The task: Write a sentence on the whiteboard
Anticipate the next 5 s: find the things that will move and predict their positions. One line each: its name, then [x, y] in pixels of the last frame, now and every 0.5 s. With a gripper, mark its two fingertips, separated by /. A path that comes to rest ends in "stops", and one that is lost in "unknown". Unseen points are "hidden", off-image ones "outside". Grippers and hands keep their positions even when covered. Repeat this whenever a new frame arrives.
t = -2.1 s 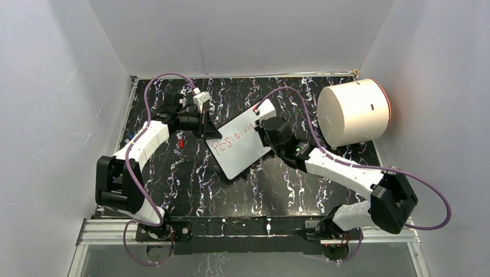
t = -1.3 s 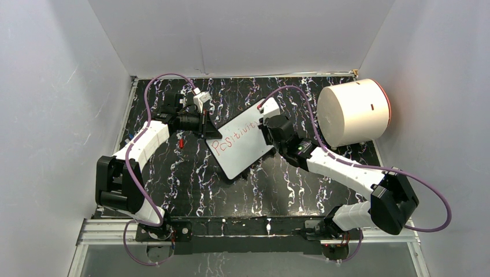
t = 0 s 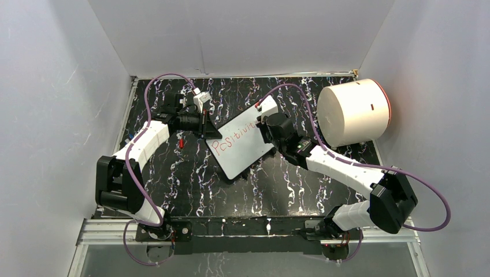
white marker with red tip: [260, 125] [261, 126] [263, 131] [264, 141] [262, 153] [269, 146] [275, 129] [272, 122] stops
robot's right gripper: [262, 126]/[264, 125] [262, 129]/[264, 128] [263, 136]/[265, 135] [263, 139]/[265, 138] [258, 156]/[260, 154] [268, 144]/[269, 143] [272, 127]/[274, 126] [270, 121]/[272, 120] stops

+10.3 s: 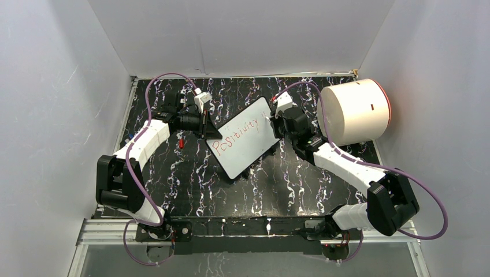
white marker with red tip: [273, 121] [273, 121] [273, 118] [274, 117] [276, 116] [280, 121] [270, 136] [259, 151] [250, 159] [243, 165] [240, 169]
robot's right gripper: [272, 123]/[274, 122] [272, 122]/[274, 122] [271, 120]/[273, 119] [271, 116]/[273, 115] [274, 117]/[276, 116] [276, 123]/[278, 122] [268, 134]/[270, 133] [257, 152]/[258, 151] [250, 157]/[251, 155] [241, 166]/[242, 165] [240, 169]/[241, 168]

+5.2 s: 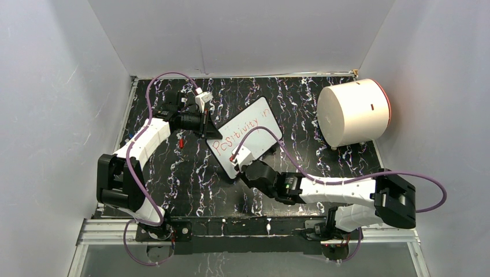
robot's right gripper: [239, 169]/[241, 168] [236, 167]/[237, 165] [236, 167]/[237, 165] [236, 166]/[238, 164] [239, 164]/[240, 163] [236, 161]/[237, 159] [235, 161]/[236, 160] [238, 163]/[239, 161] [238, 163]/[240, 162] [235, 161]/[237, 159] [233, 160]/[235, 159]

